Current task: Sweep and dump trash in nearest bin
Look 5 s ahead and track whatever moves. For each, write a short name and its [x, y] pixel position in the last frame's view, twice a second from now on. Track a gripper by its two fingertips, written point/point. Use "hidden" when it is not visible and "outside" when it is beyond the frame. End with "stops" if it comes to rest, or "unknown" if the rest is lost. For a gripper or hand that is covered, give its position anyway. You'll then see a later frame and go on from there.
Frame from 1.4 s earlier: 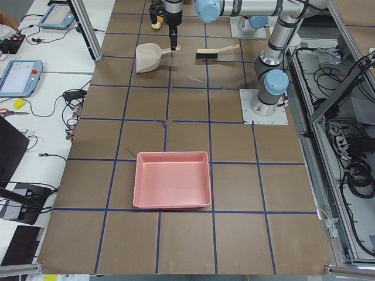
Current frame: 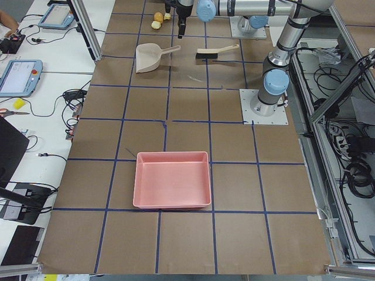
robot's left gripper: [180, 39]/[180, 27] [190, 44]/[189, 33] [202, 43]/[201, 32] [211, 44]/[209, 34] [219, 47]/[217, 37] [222, 50]/[219, 41] [225, 50]/[223, 40] [227, 51]/[225, 42] [227, 52]/[226, 43] [227, 53]/[226, 44] [226, 50]/[226, 47]

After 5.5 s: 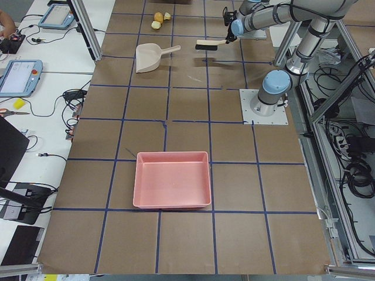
beige hand brush with black bristles: [213, 44] [211, 30] [210, 16] [195, 29] [180, 41] [165, 54] [163, 56] [163, 54] [163, 51] [162, 48] [156, 39]
beige dustpan: [151, 57] [151, 57] [151, 57] [151, 57] [151, 57] [151, 57] [151, 57] [150, 47] [149, 33] [148, 20] hidden
robot's left gripper: [226, 44]/[226, 42] [230, 30]/[230, 27] [226, 15]/[226, 12] [207, 22]/[207, 19] [189, 39]/[189, 36] [180, 53]/[180, 50] [179, 54]/[180, 51] [179, 54]/[180, 50] [179, 51]/[179, 48] [179, 48]/[179, 44] [171, 38]/[172, 35]
robot's right gripper: outside outside outside [180, 6]/outside [171, 26]/[170, 19] [170, 51]/[169, 43] [171, 55]/[170, 47] [170, 54]/[170, 51] [167, 46]/[166, 43] [165, 15]/[165, 12] outside

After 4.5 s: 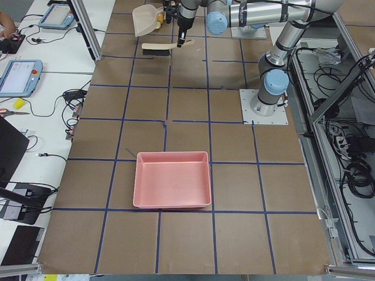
beige hand brush with black bristles: [162, 48] [155, 38] [148, 29] [153, 28] [159, 27] [164, 26] [166, 19] [168, 11] [170, 3] [165, 10] [164, 15]
beige dustpan: [148, 19] hidden hidden hidden hidden [162, 8] stops
round orange-brown food piece: [158, 18] [158, 18] [158, 18] [158, 18] [158, 18] [158, 17] [159, 12] stops
robot's left gripper: [179, 47]/[179, 44] [170, 37]/[171, 34] [161, 30]/[162, 27] [166, 29]/[166, 27] [175, 28]/[176, 26] [176, 26]/[176, 23] [177, 19]/[178, 17] [180, 11]/[181, 8] outside [180, 7]/[181, 5] [173, 21]/[174, 19]
robot's right gripper: [165, 12]/[165, 9] outside outside outside outside outside outside stops

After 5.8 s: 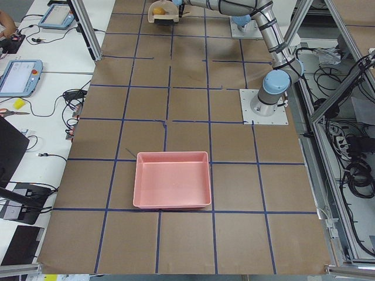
beige hand brush with black bristles: [168, 18] [171, 9] [174, 7] [180, 22] [185, 38] [191, 44] [197, 47] [203, 50] [206, 52] [207, 55] [207, 56]
robot's left gripper: [180, 18]/[180, 16] [184, 8]/[184, 6] [186, 1]/outside [177, 12]/[178, 9] [194, 34]/[194, 31] [213, 44]/[213, 41] [220, 43]/[220, 40] [219, 48]/[219, 44] [221, 53]/[221, 50] stops

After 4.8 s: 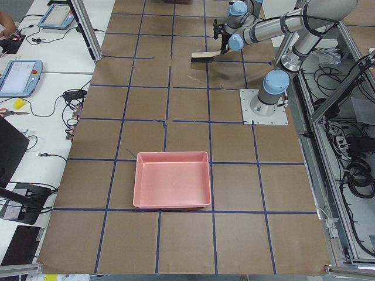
beige dustpan: hidden hidden hidden hidden hidden [155, 2] [153, 5] [151, 8] [149, 17] [147, 30] [147, 39]
robot's left gripper: [222, 54]/[222, 51] [222, 54]/[221, 51] [221, 54]/[220, 49] [220, 53]/[219, 44] [217, 47]/[217, 36] [216, 45]/[215, 35] [218, 45]/[216, 35] [214, 44]/[214, 33] [199, 51]/[201, 40] [188, 48]/[190, 36] [185, 51]/[187, 39]
robot's right gripper: outside outside outside outside outside outside outside outside [166, 5]/[165, 3] [164, 23]/[164, 20] [165, 44]/[165, 41]

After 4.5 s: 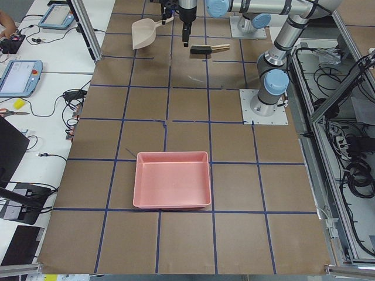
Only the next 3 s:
beige dustpan: [146, 32] [148, 39] [149, 47] [149, 54] stops
robot's left gripper: [187, 47]/[189, 35] [186, 52]/[188, 39] [192, 57]/[192, 44] [193, 56]/[193, 43] [194, 52]/[194, 40] stops
robot's right gripper: [164, 25]/[164, 22] [166, 45]/[166, 42] [167, 48]/[167, 45] [168, 51]/[168, 48] [167, 48]/[168, 41] [168, 18]/[170, 10] outside

